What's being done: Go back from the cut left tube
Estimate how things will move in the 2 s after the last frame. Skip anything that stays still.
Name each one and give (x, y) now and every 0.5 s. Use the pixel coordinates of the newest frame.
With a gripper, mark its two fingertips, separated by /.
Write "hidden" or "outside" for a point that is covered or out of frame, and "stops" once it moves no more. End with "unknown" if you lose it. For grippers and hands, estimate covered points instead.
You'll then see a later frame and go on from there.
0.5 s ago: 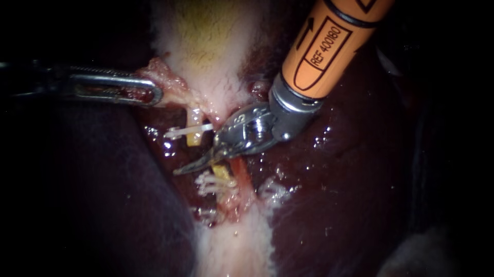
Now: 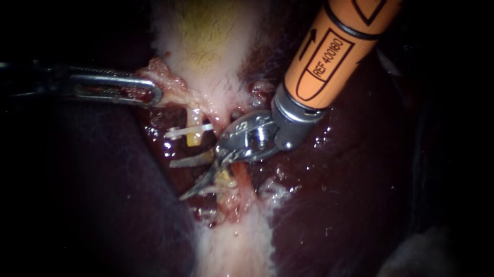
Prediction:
gallbladder with clipped tubes: (207, 65) (207, 65) (207, 65) (208, 65) (220, 69)
left gripper: (162, 95)/(157, 88) (161, 95)/(157, 87) (161, 94)/(156, 86) (163, 94)/(158, 86) (184, 99)/(180, 91)
right gripper: (170, 164)/(180, 199) (198, 166)/(200, 208) (271, 152)/(275, 196) (300, 140)/(304, 185) (300, 141)/(304, 185)

